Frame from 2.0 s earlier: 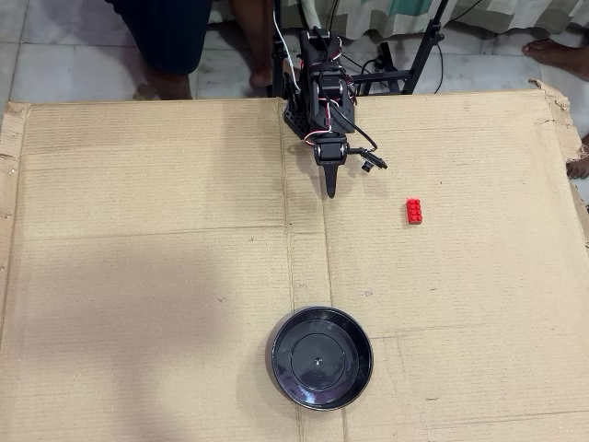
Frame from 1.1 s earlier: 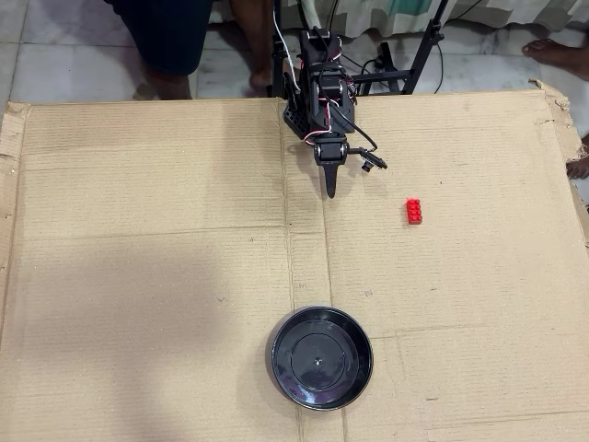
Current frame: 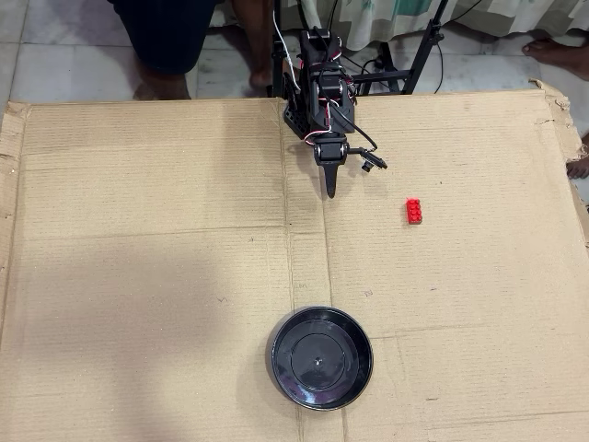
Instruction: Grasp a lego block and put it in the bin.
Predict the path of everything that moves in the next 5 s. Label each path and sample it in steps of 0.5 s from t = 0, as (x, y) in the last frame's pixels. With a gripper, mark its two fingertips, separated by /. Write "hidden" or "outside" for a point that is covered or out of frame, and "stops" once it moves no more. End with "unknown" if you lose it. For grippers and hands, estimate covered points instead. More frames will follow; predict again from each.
gripper: (330, 199)/(330, 199) (330, 198)/(330, 198) (334, 192)/(334, 192) (351, 194)/(351, 194) (368, 190)/(368, 190) (390, 178)/(390, 178) (412, 169)/(412, 169) (419, 164)/(419, 164) (417, 171)/(412, 171) (421, 177)/(395, 179) (437, 202)/(411, 202)

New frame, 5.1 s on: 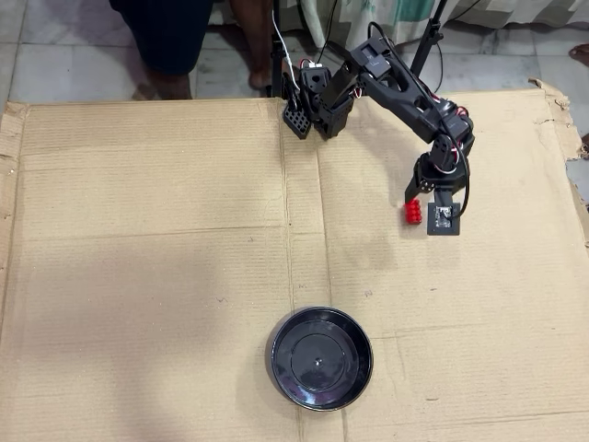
red lego block: (414, 211) (414, 211) (414, 211) (415, 211) (419, 213) (416, 216) hidden (389, 293) (346, 310) (340, 343) (322, 349)
gripper: (435, 204)/(408, 203) (424, 201)/(399, 200) (427, 196)/(402, 196) (428, 206)/(405, 206) (429, 216)/(417, 216) (420, 227)/(410, 227) (422, 263)/(412, 262) (399, 305)/(388, 303) (357, 320)/(346, 318) (348, 356)/(337, 355) (331, 360)/(312, 359)

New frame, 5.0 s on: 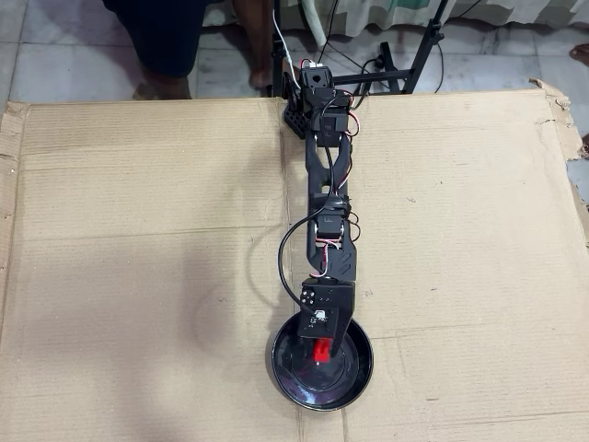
red lego block: (322, 349) (335, 344) stops
gripper: (331, 360)/(312, 359) (331, 359)/(297, 360) (330, 320)/(303, 328) (327, 264)/(303, 274) (321, 247)/(296, 253) (327, 226)/(302, 228) (327, 216)/(300, 216) (325, 209)/(303, 212) (322, 202)/(313, 208) (321, 201)/(318, 207) (321, 199)/(321, 199)

